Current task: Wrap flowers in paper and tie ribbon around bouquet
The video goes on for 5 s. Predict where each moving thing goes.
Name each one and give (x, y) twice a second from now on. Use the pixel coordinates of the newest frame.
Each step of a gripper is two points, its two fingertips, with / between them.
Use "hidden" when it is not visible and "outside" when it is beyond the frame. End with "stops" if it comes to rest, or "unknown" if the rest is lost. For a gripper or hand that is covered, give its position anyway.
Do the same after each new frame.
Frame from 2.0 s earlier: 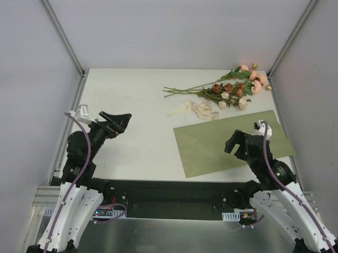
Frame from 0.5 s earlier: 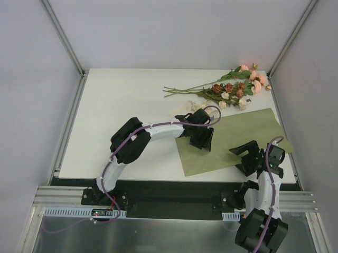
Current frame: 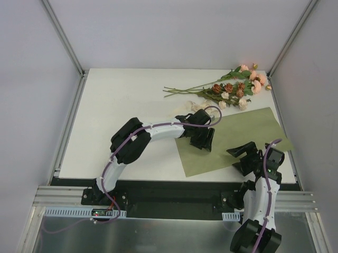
green and orange wrapping paper: (231, 141) (235, 138) (205, 132) (174, 126) (159, 127) (156, 133) (152, 140) (152, 143) (154, 142) stops
robot's left gripper: (202, 149)/(210, 151) (197, 152)/(211, 160) (186, 137)/(199, 146) (134, 121)/(149, 124) (114, 131)/(131, 133) (155, 142)/(168, 145) (163, 142)/(176, 146) (157, 138)/(175, 143) (158, 133)/(172, 137) (163, 133)/(171, 135) (151, 142)/(156, 142)
robot's right gripper: (227, 151)/(233, 163) (235, 154)/(235, 154) (231, 147)/(231, 147) (177, 129)/(177, 129) (157, 141)/(157, 141) (169, 134)/(169, 134) (167, 135)/(167, 135) (166, 133)/(166, 133) (168, 126)/(168, 126) (171, 122)/(171, 122) (180, 133)/(186, 134)

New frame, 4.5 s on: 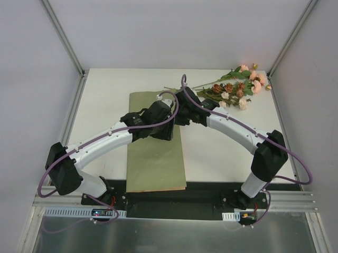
robot's left gripper: (162, 133)/(172, 136) (152, 142)/(156, 142) (153, 147)/(155, 147) (154, 147)/(156, 147) (155, 147)/(157, 147) (154, 143)/(162, 142) (165, 138)/(179, 142) (163, 137)/(178, 143) (159, 142)/(162, 142) (160, 144)/(163, 144) (161, 144)/(164, 144)
robot's right gripper: (171, 122)/(171, 122) (180, 134)/(186, 134) (177, 141)/(182, 143) (174, 139)/(177, 140) (169, 142)/(169, 142) (173, 141)/(173, 141) (174, 133)/(174, 133) (172, 128)/(172, 128) (180, 132)/(184, 134) (177, 140)/(180, 141) (174, 138)/(176, 140)

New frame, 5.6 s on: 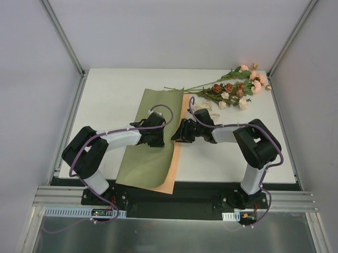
green and orange wrapping paper: (156, 141) (157, 139) (162, 132) (162, 126) (141, 132) (130, 129) (126, 129) (123, 130) (124, 129) stops
robot's left gripper: (161, 146)/(164, 146) (161, 147)/(164, 147) (144, 131)/(154, 131) (125, 133)/(137, 133) (111, 129)/(123, 129) (111, 125)/(126, 124) (127, 120)/(139, 115) (125, 127)/(133, 122) (125, 130)/(133, 125) (128, 126)/(137, 121) (131, 128)/(143, 121)
robot's right gripper: (172, 139)/(176, 140) (175, 140)/(176, 140) (180, 126)/(180, 126) (164, 106)/(164, 106) (124, 112)/(124, 112) (96, 107)/(107, 104) (157, 98)/(168, 99) (151, 128)/(158, 126) (157, 133)/(164, 132) (157, 149)/(165, 148) (183, 113)/(193, 117)

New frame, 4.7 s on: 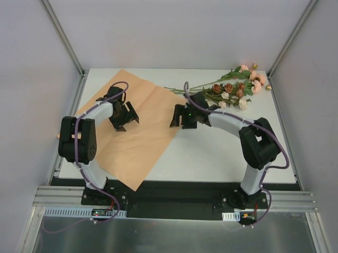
robot's left gripper: (126, 130)/(138, 122) (132, 130)/(143, 123) (132, 130)/(144, 123) (135, 132)/(146, 125) (139, 127)/(153, 122) (165, 91)/(175, 89) (172, 95)/(179, 92) (173, 95)/(179, 92) (173, 96)/(179, 93) stops
robot's right gripper: (171, 126)/(182, 128) (182, 114)/(190, 118) (182, 111)/(182, 111) (183, 106)/(183, 106) (187, 107)/(195, 111) (193, 86)/(196, 89) (194, 87)/(196, 89) (196, 84)/(197, 86) (195, 84)/(198, 88) (198, 86)/(202, 91) (200, 84)/(201, 88)

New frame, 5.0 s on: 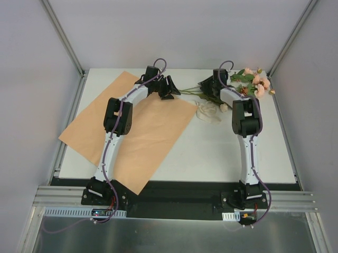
pink flower stem: (222, 82) (221, 75) (210, 58) (187, 53) (143, 70) (125, 87) (121, 95) (122, 98) stops
robot's left gripper: (174, 97)/(180, 94) (175, 98)/(183, 93) (170, 78)/(180, 74) (164, 108)/(173, 107) (159, 120)/(159, 120) (131, 115)/(131, 115) (128, 119)/(129, 119) (126, 123)/(130, 121) (141, 92)/(146, 91) (178, 82)/(179, 81) (179, 79)/(180, 78)
robot's right gripper: (200, 84)/(201, 87) (203, 80)/(203, 80) (208, 61)/(208, 61) (173, 96)/(173, 96) (158, 108)/(159, 108) (185, 106)/(190, 108) (186, 101)/(191, 105) (195, 85)/(199, 90) (203, 85)/(205, 88) (205, 84)/(207, 92) (209, 86)/(209, 88)

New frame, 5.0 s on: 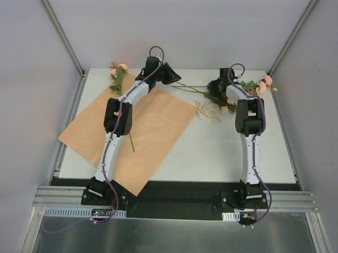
peach flower stem: (232, 86) (229, 73) (186, 56) (154, 73) (123, 79) (128, 95) (129, 100) (131, 102) stops
rust-brown rose stem: (219, 93) (219, 93) (219, 93) (219, 93) (219, 93) (219, 93) (219, 93) (219, 93) (219, 93) (220, 90) (228, 63)
robot's left gripper: (180, 78)/(181, 77) (160, 87)/(168, 86) (153, 106)/(164, 104) (151, 125)/(156, 124) (142, 119)/(143, 119) (134, 126)/(135, 126) (133, 128)/(134, 128) (129, 127)/(136, 125) (152, 107)/(159, 106) (154, 108)/(161, 106) (147, 113)/(156, 112)
robot's right gripper: (209, 87)/(209, 88) (212, 73)/(212, 73) (177, 76)/(177, 76) (153, 104)/(153, 104) (166, 98)/(170, 101) (187, 106)/(193, 110) (187, 106)/(192, 110) (196, 82)/(198, 86) (199, 90)/(202, 95) (199, 91)/(199, 93) (203, 86)/(203, 86)

